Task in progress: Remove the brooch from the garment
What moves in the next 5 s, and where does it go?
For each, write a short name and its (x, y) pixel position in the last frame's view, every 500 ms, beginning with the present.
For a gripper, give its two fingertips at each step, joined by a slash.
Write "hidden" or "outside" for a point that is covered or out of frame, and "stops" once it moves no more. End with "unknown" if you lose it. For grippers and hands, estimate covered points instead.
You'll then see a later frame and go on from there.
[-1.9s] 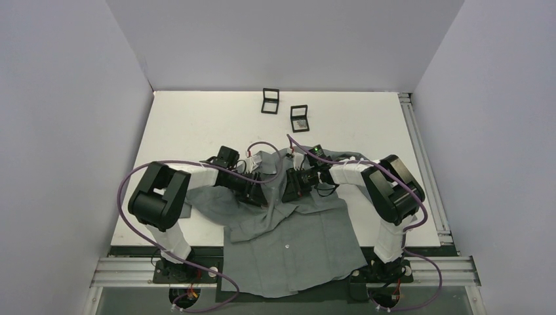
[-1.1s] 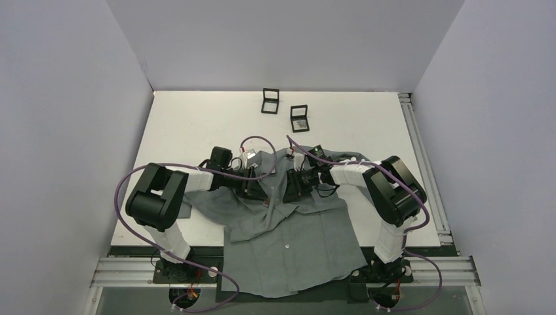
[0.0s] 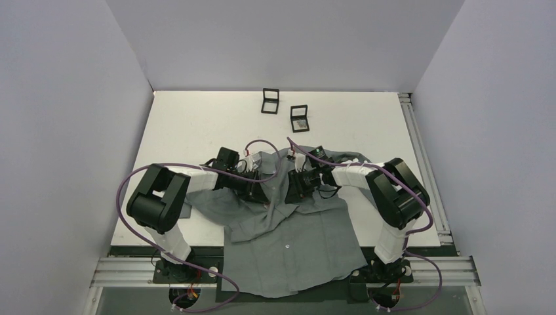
small round brooch: (266, 204) (266, 197) hidden hidden hidden hidden hidden hidden hidden hidden (261, 176)
robot's left gripper: (266, 202)/(268, 201) (262, 193)/(262, 193) (264, 191)/(264, 190) (264, 194)/(265, 193) (265, 194)/(265, 193) (266, 195)/(266, 194) (266, 195)/(267, 193) (257, 187)/(259, 182) (245, 176)/(247, 174) (244, 169)/(246, 172) (251, 171)/(252, 175)
robot's right gripper: (286, 202)/(289, 200) (287, 195)/(291, 192) (282, 187)/(286, 177) (277, 196)/(278, 185) (273, 199)/(273, 189) (273, 201)/(272, 192) (273, 198)/(273, 196) (279, 191)/(279, 189) (268, 182)/(269, 180) (264, 181)/(265, 180) (263, 179)/(264, 178)

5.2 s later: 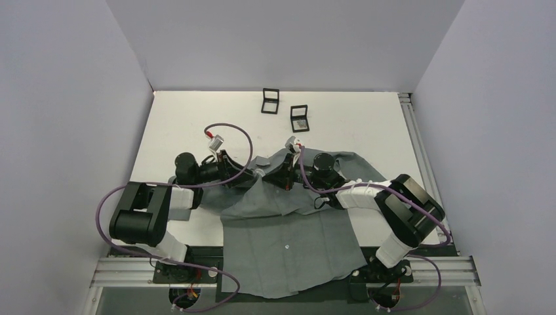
small round brooch: (260, 174) (260, 173) (262, 174) (264, 186) (263, 192) (263, 192) (265, 184) (264, 180) stops
robot's left gripper: (253, 172)/(254, 176) (258, 173)/(258, 175) (257, 175)/(257, 176) (262, 185)/(262, 186) (261, 195)/(261, 196) (261, 195)/(261, 196) (252, 180)/(254, 188) (249, 163)/(255, 177) (257, 162)/(262, 176) (263, 171)/(264, 175) (262, 175)/(263, 177)
robot's right gripper: (262, 178)/(263, 176) (261, 177)/(262, 176) (269, 180)/(272, 173) (272, 184)/(274, 176) (266, 193)/(268, 184) (265, 193)/(265, 191) (266, 182)/(266, 181) (265, 177)/(265, 176) stops

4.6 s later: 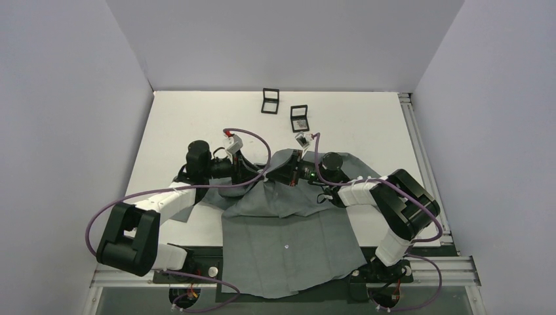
small round brooch: (264, 178) (264, 178) (263, 177) (263, 177) (262, 180) hidden (279, 171) (267, 170) (263, 181) stops
robot's left gripper: (263, 172)/(264, 176) (262, 175)/(262, 176) (260, 174)/(261, 175) (261, 176)/(261, 177) (259, 174)/(260, 179) (247, 164)/(253, 179) (240, 158)/(248, 173) (255, 162)/(256, 172) (261, 170)/(261, 176) (262, 176)/(262, 179) (261, 177)/(261, 178)
robot's right gripper: (265, 175)/(266, 174) (266, 175)/(267, 174) (266, 183)/(268, 179) (264, 181)/(266, 176) (264, 182)/(264, 181) (270, 188)/(271, 186) (282, 173)/(283, 171) (270, 172)/(270, 171) (266, 182)/(266, 181) (266, 183)/(266, 182) (266, 184)/(268, 178)

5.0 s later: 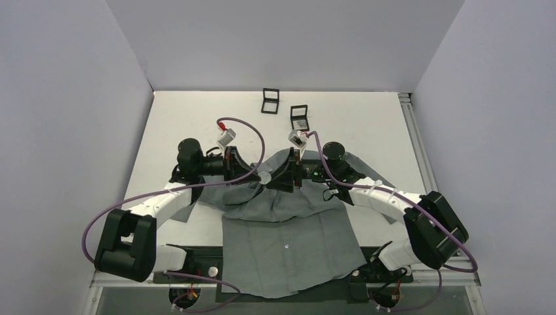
small round brooch: (264, 178) (263, 173) (264, 174) (264, 173) (262, 170) (261, 167) stops
robot's right gripper: (267, 184)/(268, 178) (267, 179)/(269, 171) (264, 181)/(266, 172) (263, 177)/(264, 174) (263, 173)/(263, 171) (262, 169)/(263, 169) (263, 167)/(264, 166) (268, 161)/(268, 159) (267, 165)/(268, 163) (264, 167)/(264, 166) (263, 166)/(263, 165)

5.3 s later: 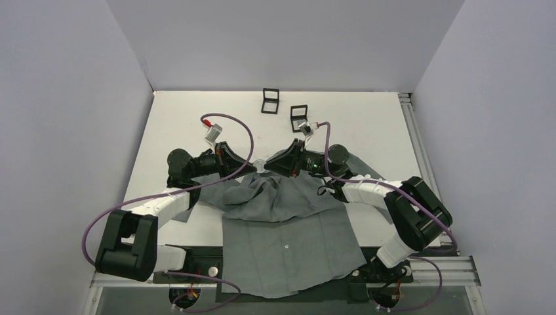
small round brooch: (260, 165) (260, 165) (268, 141) hidden hidden hidden hidden hidden hidden hidden hidden
robot's left gripper: (257, 167)/(257, 168) (257, 167)/(257, 168) (233, 150)/(238, 157) (209, 143)/(220, 146) (208, 145)/(220, 148) (209, 146)/(219, 148) stops
robot's right gripper: (264, 165)/(265, 163) (265, 164)/(265, 163) (271, 140)/(272, 139) (274, 109)/(275, 107) (271, 111)/(272, 109) (270, 109)/(270, 107) (269, 105)/(269, 103) (271, 105)/(271, 103) (270, 107)/(271, 103) (265, 110)/(266, 106) (258, 104)/(260, 96)

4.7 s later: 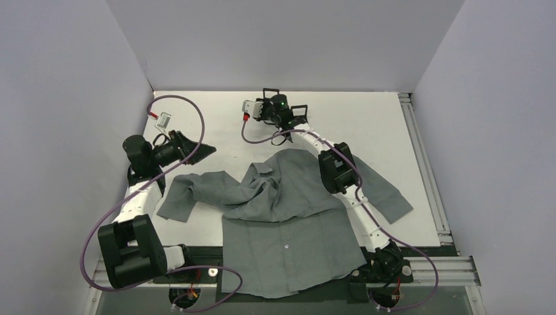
grey button-up shirt: (288, 220) (288, 220) (286, 220) (286, 220) (286, 220) (285, 219) (285, 219) (286, 219) (286, 217) (284, 211) (281, 204)
robot's left gripper: (208, 145)/(215, 147) (206, 146)/(214, 148) (195, 146)/(210, 154) (214, 166)/(228, 176) (212, 175)/(215, 177) (186, 176)/(187, 176) (192, 159)/(205, 166) (225, 168)/(236, 177) (233, 173)/(234, 173) (237, 143)/(238, 143) (225, 128)/(239, 136)
robot's right gripper: (262, 107)/(263, 101) (256, 105)/(260, 94) (292, 111)/(297, 97) (321, 146)/(328, 138) (325, 153)/(328, 149) (354, 162)/(355, 161) (325, 147)/(332, 137) (296, 153)/(301, 143) (305, 156)/(306, 154) (328, 141)/(328, 140) (340, 145)/(347, 138)

